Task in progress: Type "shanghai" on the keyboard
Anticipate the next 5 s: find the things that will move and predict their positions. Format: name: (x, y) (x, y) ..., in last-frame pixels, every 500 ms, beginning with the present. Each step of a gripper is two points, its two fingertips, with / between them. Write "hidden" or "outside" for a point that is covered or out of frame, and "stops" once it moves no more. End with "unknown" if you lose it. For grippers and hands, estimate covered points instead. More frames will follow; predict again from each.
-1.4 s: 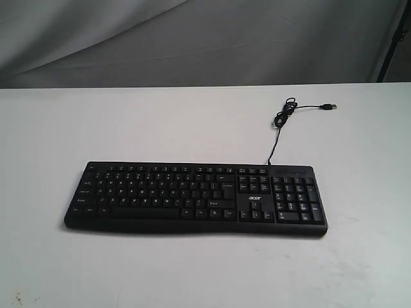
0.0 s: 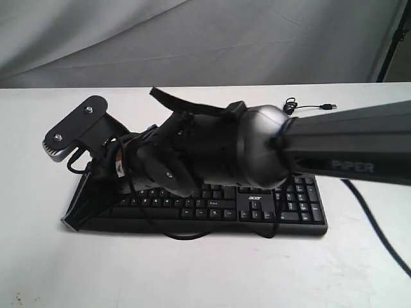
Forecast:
robot's right gripper: (95, 178)/(95, 178) (99, 171)/(99, 171) (103, 185)/(103, 185) (108, 181)/(108, 181) (108, 181)/(108, 181) (109, 185)/(109, 185) (109, 184)/(109, 184) (109, 185)/(109, 185) (104, 171)/(104, 171) (124, 170)/(124, 170) (149, 179)/(149, 179)

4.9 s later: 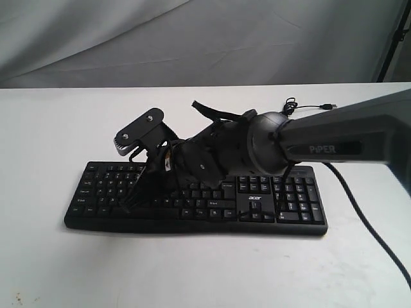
robot's right gripper: (148, 176)/(148, 176) (150, 183)/(150, 183) (151, 186)/(151, 186) (146, 180)/(146, 180) (92, 168)/(92, 168) (83, 183)/(83, 183) (94, 185)/(94, 185) (95, 188)/(95, 188) (95, 188)/(95, 188) (95, 187)/(95, 187) (124, 170)/(124, 170)

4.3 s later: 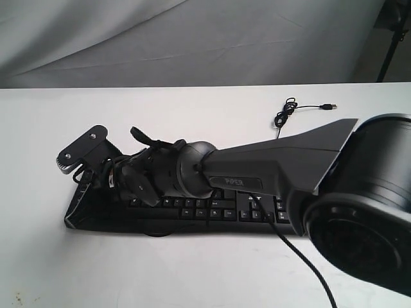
robot's right gripper: (95, 188)/(95, 188) (101, 170)/(101, 170) (160, 180)/(160, 180) (154, 193)/(154, 193) (153, 195)/(153, 195) (154, 196)/(154, 196) (149, 189)/(149, 189) (142, 184)/(142, 184) (140, 188)/(140, 188) (139, 184)/(139, 184) (148, 183)/(148, 183)

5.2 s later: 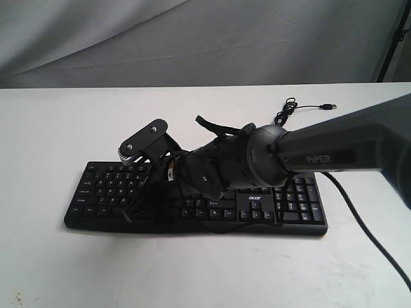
robot's right gripper: (149, 185)/(149, 185) (150, 187)/(150, 187) (150, 184)/(150, 184) (108, 172)/(108, 172) (95, 180)/(95, 180) (95, 187)/(95, 187) (94, 188)/(94, 188) (94, 189)/(94, 189) (99, 176)/(99, 176) (158, 173)/(158, 173) (168, 174)/(168, 174)

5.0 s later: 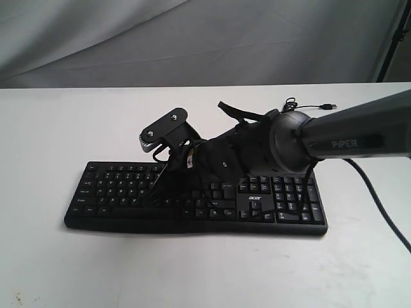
robot's right gripper: (168, 174)/(168, 174) (171, 173)/(171, 173) (171, 177)/(171, 177) (177, 138)/(177, 138) (223, 185)/(223, 185) (225, 164)/(225, 164) (397, 112)/(397, 112) outside outside outside outside

